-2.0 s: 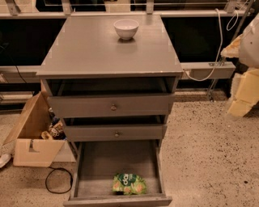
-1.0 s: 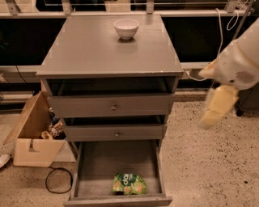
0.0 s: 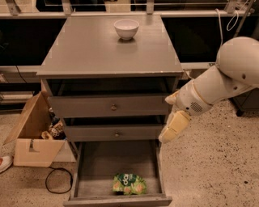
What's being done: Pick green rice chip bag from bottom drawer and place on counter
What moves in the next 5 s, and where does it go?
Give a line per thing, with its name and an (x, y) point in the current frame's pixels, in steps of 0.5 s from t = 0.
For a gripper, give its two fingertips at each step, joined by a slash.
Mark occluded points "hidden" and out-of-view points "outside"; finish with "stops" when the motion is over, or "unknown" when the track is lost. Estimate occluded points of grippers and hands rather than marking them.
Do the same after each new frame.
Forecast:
robot gripper: (161, 140)/(166, 99) (156, 145)/(160, 107) (148, 151)/(151, 117) (142, 155)/(147, 124) (140, 160)/(145, 129) (137, 167)/(142, 138) (134, 175)/(138, 148) (132, 178)/(136, 152) (131, 180)/(134, 155) (129, 182)/(133, 158) (126, 183)/(131, 159)

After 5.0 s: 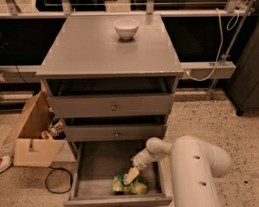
green rice chip bag: (129, 184) (129, 184) (129, 184) (130, 184) (130, 184) (133, 180) (136, 173) (141, 168) (141, 169) (146, 156) (153, 141)
robot gripper: (126, 183)/(131, 159) (125, 184)/(130, 162) (124, 186)/(129, 164) (124, 184)/(127, 170) (127, 182)/(129, 175) (132, 177)/(133, 171) (137, 172)/(138, 167) (144, 168)/(144, 163) (144, 169)/(144, 164) (149, 157)/(150, 152) (157, 142)/(159, 136)

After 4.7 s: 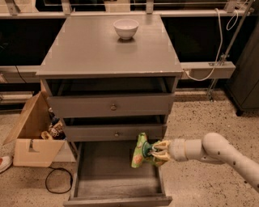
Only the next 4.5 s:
green rice chip bag: (148, 152) (155, 136) (159, 125) (160, 108) (161, 71) (156, 55) (150, 38) (147, 38) (146, 41) (146, 43)
robot gripper: (151, 153)/(153, 147) (160, 137)/(162, 130) (164, 127)/(166, 120) (165, 110)/(167, 102) (165, 72)/(166, 63) (158, 55)/(160, 46) (151, 38)/(154, 29) (147, 36)/(150, 27) (144, 41)/(149, 24) (142, 48)/(151, 20)

